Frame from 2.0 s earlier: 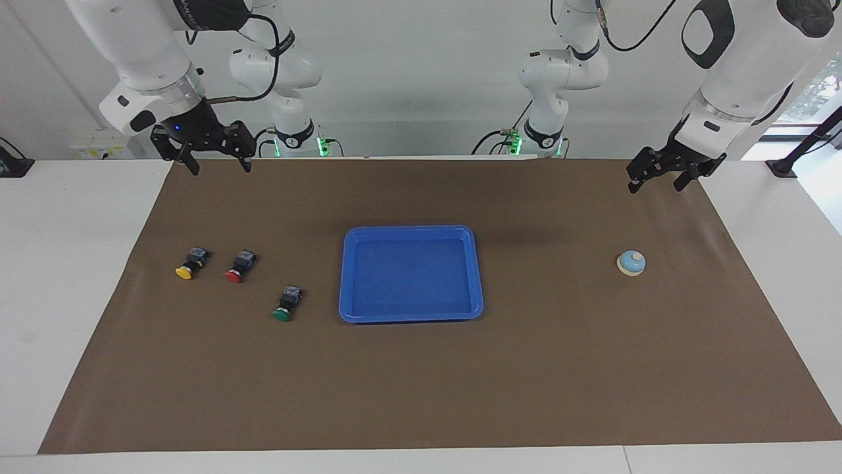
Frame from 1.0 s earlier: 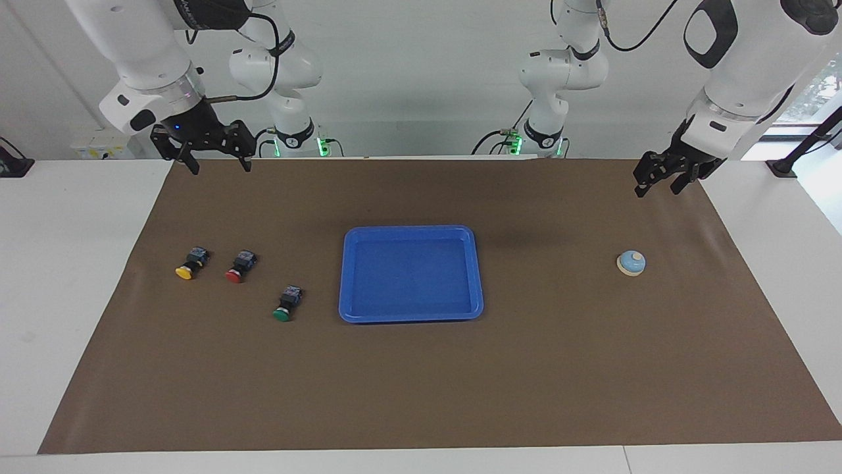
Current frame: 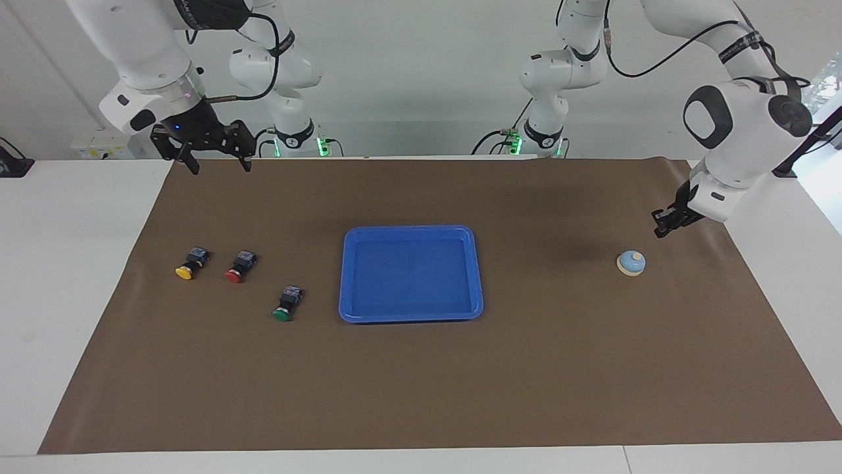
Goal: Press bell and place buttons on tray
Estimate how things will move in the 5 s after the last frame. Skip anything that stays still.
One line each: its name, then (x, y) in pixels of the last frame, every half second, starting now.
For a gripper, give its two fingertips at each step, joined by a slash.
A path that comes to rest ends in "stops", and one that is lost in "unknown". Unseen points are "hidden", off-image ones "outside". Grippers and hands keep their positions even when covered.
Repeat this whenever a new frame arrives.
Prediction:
green push button: (287, 303) (287, 303) (287, 303) (287, 303) (287, 303) (287, 303) (287, 303) (287, 303) (287, 304) (289, 296) (351, 274)
robot's left gripper: (661, 234)/(661, 234) (650, 248)/(650, 247) (639, 251)/(639, 251) (645, 247)/(646, 247) (654, 212)/(673, 211) (631, 186)/(672, 184) (631, 182)/(673, 181) (630, 174)/(672, 173) stops
robot's right gripper: (199, 170)/(247, 168) (199, 170)/(247, 168) (199, 170)/(247, 168) (198, 170)/(247, 168) (200, 172)/(248, 170) (251, 220)/(293, 224) (270, 272)/(306, 278) (274, 295)/(308, 300) (281, 302)/(299, 305) (286, 293)/(302, 295) (346, 268)/(363, 271)

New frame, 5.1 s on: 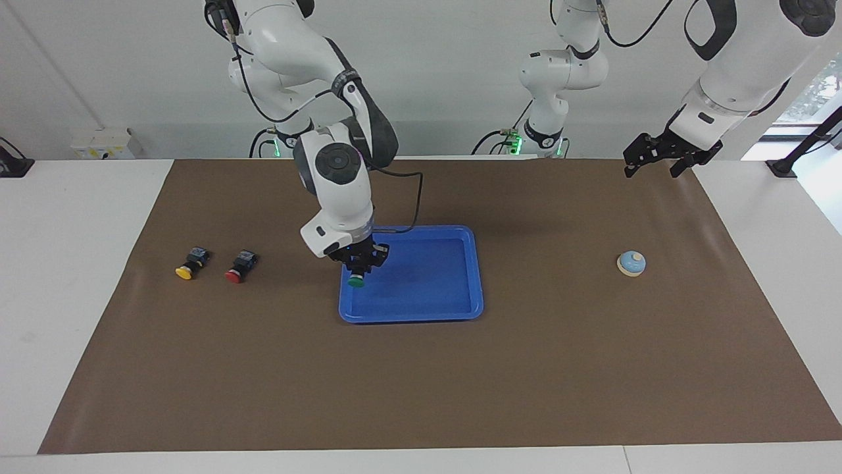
red push button: (241, 266) (241, 266) (241, 266) (241, 266) (241, 266) (241, 266) (241, 266) (251, 266) (271, 266) (341, 264) (406, 270)
robot's right gripper: (351, 268)/(368, 270) (357, 272)/(373, 274) (360, 268)/(379, 272) (337, 257)/(372, 265) (252, 258)/(288, 268) (213, 256)/(244, 269) (227, 261)/(257, 272) (242, 265)/(255, 270) (256, 264)/(271, 267) (349, 252)/(365, 255) (399, 269)/(414, 272)

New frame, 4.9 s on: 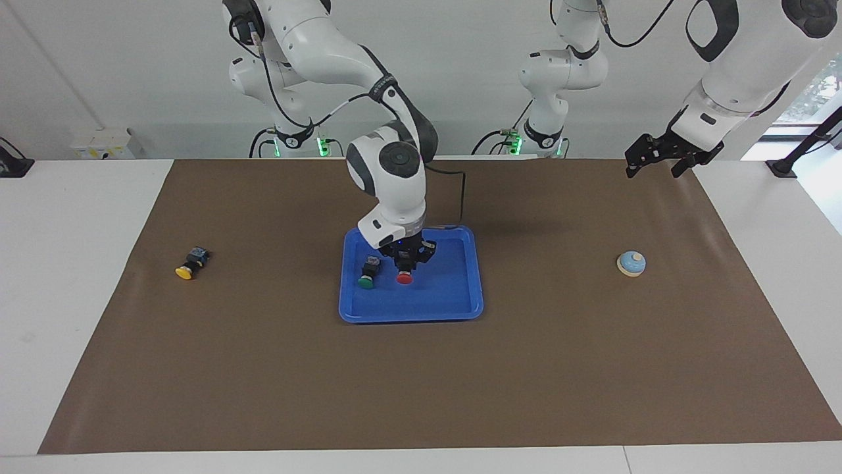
yellow push button: (192, 263) (192, 263) (192, 263) (192, 263) (192, 263) (193, 263) (195, 262) (227, 263) (350, 256) (435, 259) (439, 269)
robot's right gripper: (398, 264)/(413, 267) (400, 273)/(415, 275) (378, 261)/(412, 272) (252, 247)/(290, 257) (165, 257)/(201, 263) (176, 259)/(209, 265) (192, 263)/(207, 265) (213, 266)/(230, 266) (347, 252)/(364, 253) (430, 262)/(446, 262) (434, 274)/(449, 274)

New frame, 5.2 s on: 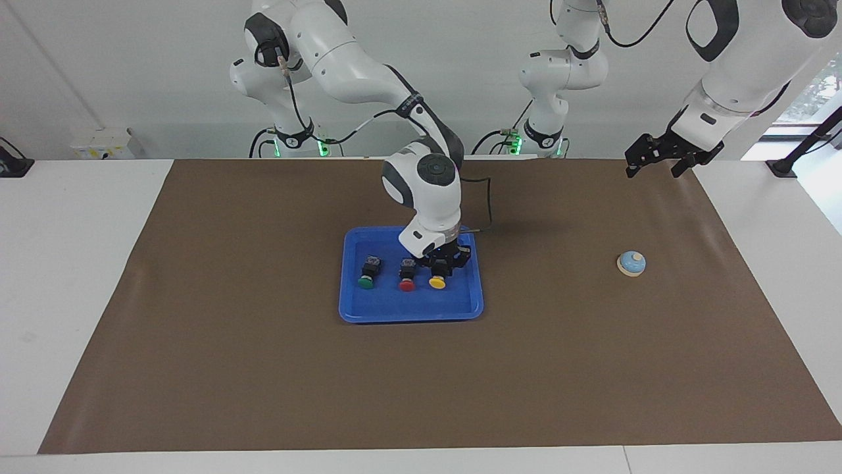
robot's left gripper: (632, 174)/(674, 172) (632, 174)/(674, 172) (632, 174)/(674, 172) (632, 174)/(674, 172) (632, 174)/(674, 172) (632, 174)/(674, 172) (632, 174)/(674, 172) (632, 174)/(674, 172) (632, 174)/(674, 172) (640, 183)/(678, 181) (660, 212)/(662, 212)
robot's right gripper: (434, 274)/(449, 274) (415, 264)/(452, 270) (290, 253)/(332, 257) (243, 208)/(289, 207) (216, 172)/(264, 170) (209, 164)/(257, 162) stops

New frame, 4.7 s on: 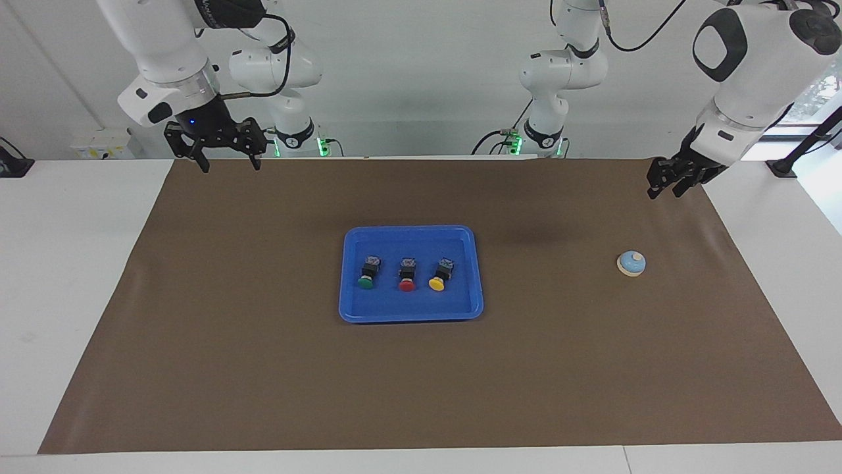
robot's left gripper: (652, 193)/(678, 191) (659, 221)/(660, 221) (653, 251)/(653, 251) (643, 256)/(643, 256) (647, 254)/(649, 254) (642, 220)/(669, 218) (628, 196)/(667, 195) stops

